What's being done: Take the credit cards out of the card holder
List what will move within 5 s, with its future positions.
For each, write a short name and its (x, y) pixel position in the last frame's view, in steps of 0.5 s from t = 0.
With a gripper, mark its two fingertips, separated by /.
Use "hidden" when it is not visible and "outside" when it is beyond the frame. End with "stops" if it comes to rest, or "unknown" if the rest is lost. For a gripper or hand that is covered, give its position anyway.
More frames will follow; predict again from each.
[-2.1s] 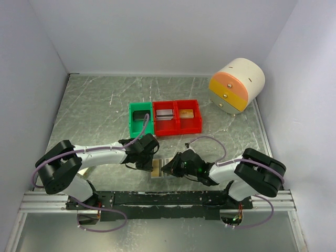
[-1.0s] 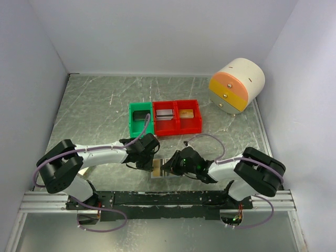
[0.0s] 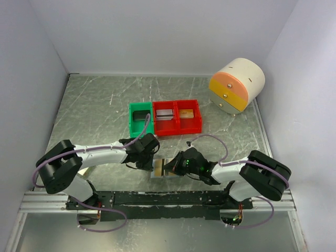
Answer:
gold card with black stripe: (160, 167) (161, 167) (161, 167) (161, 167) (162, 167) (165, 167) (166, 165) (165, 159) (180, 121) (186, 100) (184, 114)
robot's left gripper: (151, 170)/(152, 170) (158, 164)/(159, 165) (154, 172)/(154, 172) (154, 172)/(154, 172) (154, 172)/(154, 172) (154, 171)/(154, 171) (149, 166)/(154, 167) (120, 141)/(138, 139) (98, 135)/(117, 132) stops
robot's right gripper: (163, 167)/(164, 167) (164, 167)/(164, 167) (163, 167)/(164, 167) (163, 167)/(163, 167) (162, 166)/(164, 168) (164, 166)/(165, 166) (166, 163)/(167, 163) (162, 162)/(163, 162) (179, 121)/(179, 121) (188, 103)/(189, 102) (191, 113)/(191, 112)

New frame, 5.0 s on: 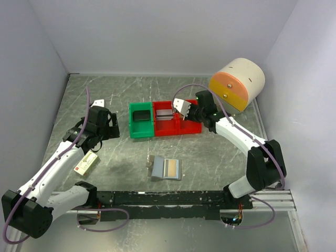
robot's right gripper: (190, 113)/(190, 113) (186, 114)/(187, 113) (185, 109)/(185, 109) (187, 110)/(187, 110) (186, 116)/(187, 115) (184, 117)/(184, 117) (183, 113)/(183, 112) (184, 112)/(184, 111) (184, 111)/(184, 109) (183, 116)/(183, 111) (185, 104)/(190, 97)

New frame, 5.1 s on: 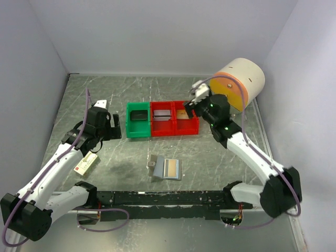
robot's left gripper: (101, 133)/(119, 131) (127, 136)/(140, 136) (159, 157)/(169, 163) (163, 167)/(173, 170) (154, 172)/(162, 173) (154, 170)/(160, 171) (156, 170)/(162, 170) (158, 169)/(163, 169) (163, 170)/(163, 170) (161, 170)/(161, 170) (162, 170)/(164, 170)
robot's right gripper: (184, 105)/(198, 95) (178, 137)/(190, 140) (180, 147)/(187, 153) (181, 151)/(190, 160) (179, 154)/(186, 160) (171, 162)/(175, 164) (171, 168)/(175, 170) (172, 169)/(175, 171) (175, 166)/(179, 168) (172, 167)/(176, 168) (171, 168)/(174, 169)

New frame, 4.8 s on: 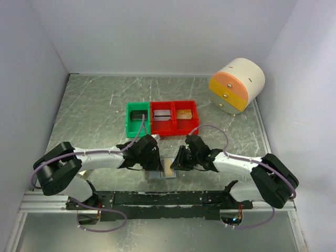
robot's left gripper: (161, 170)/(163, 170) (160, 171)/(166, 170) (160, 171)/(163, 171) (161, 171)/(161, 171) (160, 169)/(160, 169) (160, 169)/(160, 169) (159, 170)/(159, 170) (157, 170)/(157, 170) (155, 172)/(155, 172) stops
robot's right gripper: (171, 167)/(174, 168) (171, 168)/(174, 169) (171, 169)/(173, 170) (170, 169)/(172, 170) (172, 169)/(175, 170) (170, 165)/(174, 167) (168, 168)/(171, 169) (168, 169)/(171, 170) (165, 167)/(168, 168) stops

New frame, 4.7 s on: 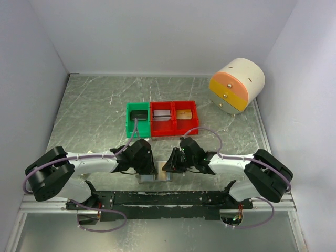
robot's left gripper: (154, 174)/(157, 173) (154, 173)/(156, 173) (153, 173)/(155, 173) (150, 174)/(151, 174) (146, 172)/(147, 172) (135, 166)/(141, 165) (122, 166)/(129, 165) (130, 163)/(136, 162) (143, 168)/(145, 168) (137, 174)/(138, 174) (137, 175)/(138, 175)
robot's right gripper: (163, 169)/(166, 170) (161, 167)/(164, 168) (157, 165)/(160, 167) (155, 166)/(157, 167) (154, 167)/(156, 168) (149, 164)/(152, 166) (135, 165)/(138, 167) (143, 163)/(146, 164) (147, 170)/(150, 171) stops

